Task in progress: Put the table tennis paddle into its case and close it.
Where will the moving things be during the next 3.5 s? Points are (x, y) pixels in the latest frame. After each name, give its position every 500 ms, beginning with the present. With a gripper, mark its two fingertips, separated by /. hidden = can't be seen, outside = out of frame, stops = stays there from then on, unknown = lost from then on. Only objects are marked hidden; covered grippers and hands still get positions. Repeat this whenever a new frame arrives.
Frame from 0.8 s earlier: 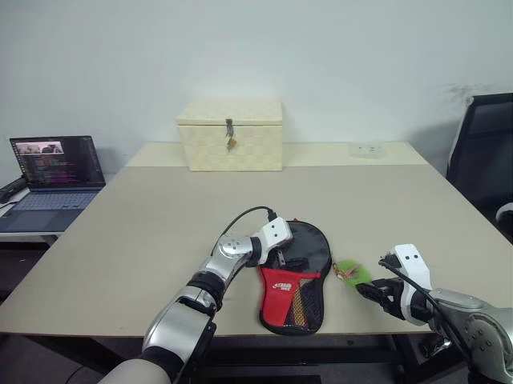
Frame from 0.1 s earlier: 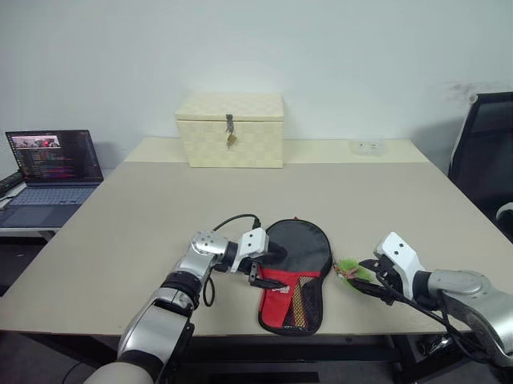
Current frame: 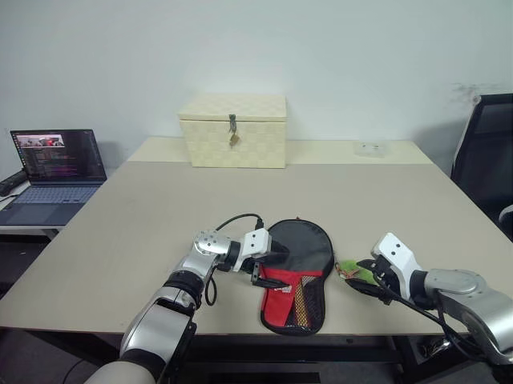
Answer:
green plush zipper charm: (355, 273) (355, 278) (355, 284) (358, 308) (354, 346) (341, 371) (333, 370) (333, 360)
black and red paddle case: (297, 276) (300, 276) (303, 277) (307, 277) (309, 278) (310, 278) (310, 278) (302, 276)
left gripper: (289, 285)/(289, 252) (293, 286)/(292, 253) (297, 286)/(295, 253) (300, 287)/(298, 255) (302, 287)/(300, 256) (304, 287)/(302, 256) (304, 287)/(302, 256) (272, 245)/(260, 218)
right gripper: (345, 280)/(356, 263) (347, 288)/(354, 276) (348, 295)/(352, 289) (350, 319)/(353, 312) (349, 360)/(351, 351) (346, 380)/(345, 366) (339, 317)/(337, 296) (339, 241)/(346, 228)

